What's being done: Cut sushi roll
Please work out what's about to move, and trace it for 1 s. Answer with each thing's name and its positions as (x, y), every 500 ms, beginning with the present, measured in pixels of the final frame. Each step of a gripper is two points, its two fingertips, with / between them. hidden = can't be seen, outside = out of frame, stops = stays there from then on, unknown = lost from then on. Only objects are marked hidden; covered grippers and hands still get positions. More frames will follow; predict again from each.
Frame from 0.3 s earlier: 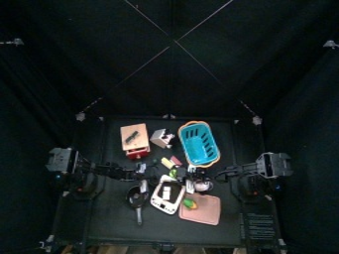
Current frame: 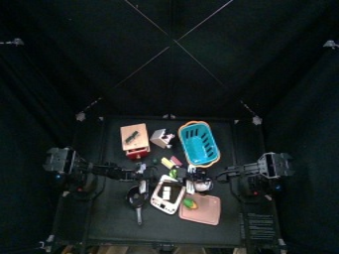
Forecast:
small toy knife: (163, 182) (160, 191) (161, 190)
robot's left gripper: (161, 181)/(161, 184) (160, 189)/(159, 193) (160, 189)/(159, 192)
robot's right gripper: (178, 184)/(178, 183) (178, 191)/(178, 190) (178, 190)/(178, 189)

